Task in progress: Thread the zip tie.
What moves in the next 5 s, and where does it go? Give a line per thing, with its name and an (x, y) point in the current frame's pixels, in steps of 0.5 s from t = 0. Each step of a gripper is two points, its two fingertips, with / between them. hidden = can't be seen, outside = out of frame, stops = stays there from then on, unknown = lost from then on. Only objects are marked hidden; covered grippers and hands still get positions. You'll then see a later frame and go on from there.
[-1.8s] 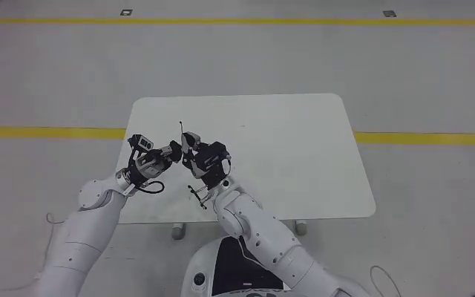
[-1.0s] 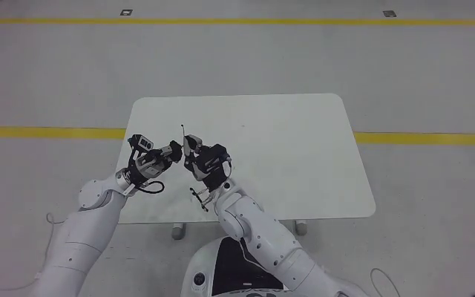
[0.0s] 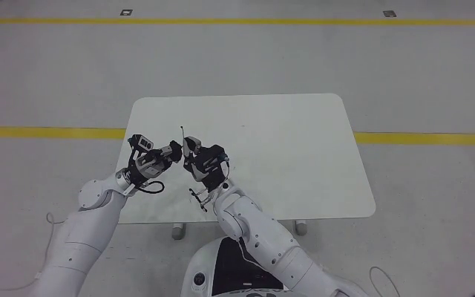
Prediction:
black zip tie: (183, 142) (186, 140) (183, 141) (177, 134) (174, 129) (171, 125) stops
small black zip tie head: (182, 146) (183, 146) (183, 146) (178, 141) (176, 138) stops
robot's left gripper: (181, 146)/(180, 146) (181, 146)/(180, 146) (181, 146)/(180, 146) (175, 141)/(175, 141) (173, 138)/(173, 137) stops
robot's right gripper: (183, 138)/(184, 138) (184, 139)/(186, 138) (172, 157)/(213, 134) (179, 164)/(217, 131) (182, 163)/(220, 131) (181, 161)/(218, 130) (179, 159)/(216, 129) (178, 152)/(199, 133) (174, 146)/(186, 134) (176, 142)/(179, 138) (176, 140)/(179, 138)

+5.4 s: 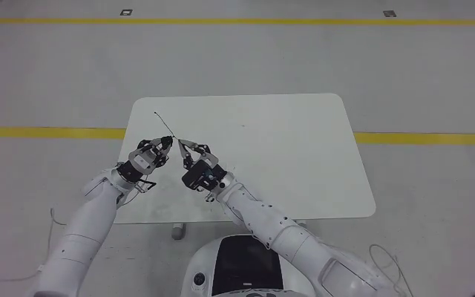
black zip tie: (168, 128) (170, 134) (175, 136) (180, 138) (183, 139) (185, 140) (188, 141) (180, 146) stops
robot's right gripper: (179, 139)/(179, 139) (184, 139)/(184, 139) (189, 140)/(189, 140) (193, 142)/(193, 142) (197, 143)/(198, 143) (200, 144)/(200, 143) (203, 145)/(203, 144) (205, 147)/(205, 146) (185, 170)/(204, 150) (177, 161)/(192, 146) (179, 150)/(182, 147)

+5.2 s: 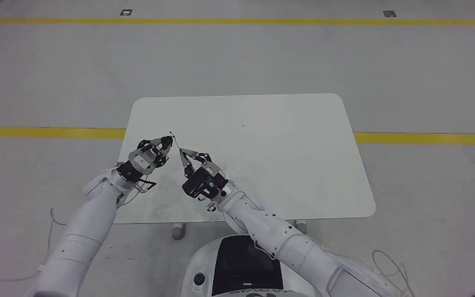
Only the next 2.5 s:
black zip tie: (179, 147) (177, 151) (182, 151) (183, 150) (180, 155) (180, 162)
small black zip tie head: (174, 137) (174, 137) (174, 138) (174, 138) (174, 142) (175, 148)
robot's left gripper: (173, 138)/(172, 137) (173, 138)/(172, 137) (173, 138)/(172, 137) (173, 138)/(172, 137) (177, 141)/(177, 140) (171, 153)/(171, 153)
robot's right gripper: (179, 148)/(180, 148) (178, 153)/(178, 152) (185, 151)/(185, 151) (199, 158)/(207, 151) (199, 169)/(237, 143) (223, 159)/(260, 143)

